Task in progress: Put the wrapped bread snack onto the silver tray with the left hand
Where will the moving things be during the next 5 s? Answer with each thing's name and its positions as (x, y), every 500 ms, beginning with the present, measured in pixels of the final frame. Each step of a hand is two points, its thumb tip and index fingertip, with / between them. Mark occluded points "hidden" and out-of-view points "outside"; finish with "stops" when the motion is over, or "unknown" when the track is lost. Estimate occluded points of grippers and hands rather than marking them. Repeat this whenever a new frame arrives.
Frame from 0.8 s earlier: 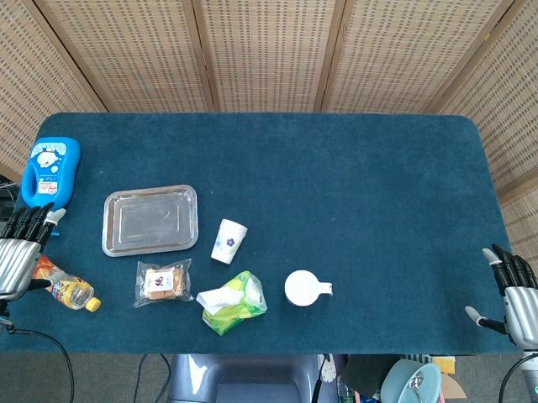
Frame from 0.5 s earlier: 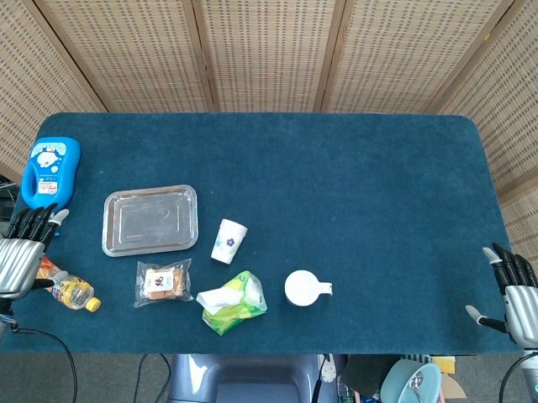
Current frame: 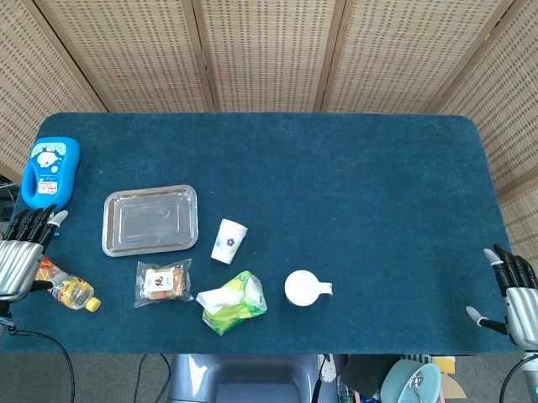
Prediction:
wrapped bread snack: (163, 283) (163, 283) (163, 283) (163, 283) (163, 283) (163, 283) (162, 285) (161, 284) (154, 278) (138, 265) (121, 244)
left robot hand: (64, 275)/(66, 212) (75, 276)/(80, 214) (101, 293)/(113, 233) (125, 308)/(143, 248) (140, 310)/(160, 253) (154, 312)/(176, 258) (158, 307)/(175, 266) (158, 301)/(172, 268) (149, 295)/(162, 262) (131, 283)/(141, 247) (113, 264)/(119, 225)

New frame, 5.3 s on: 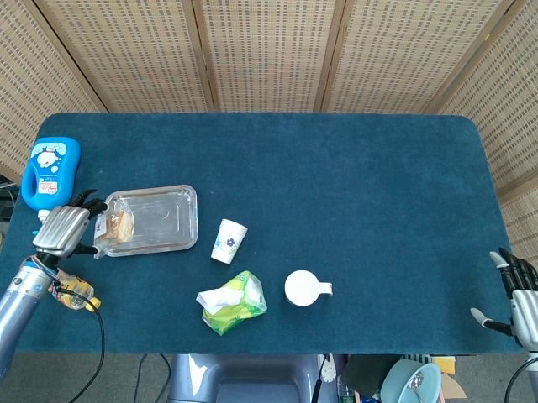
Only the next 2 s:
wrapped bread snack: (113, 228) (119, 220) (145, 231) stops
left robot hand: (105, 250)/(109, 209) (109, 239)/(117, 199) (94, 245)/(97, 185) (74, 249)/(72, 186) outside

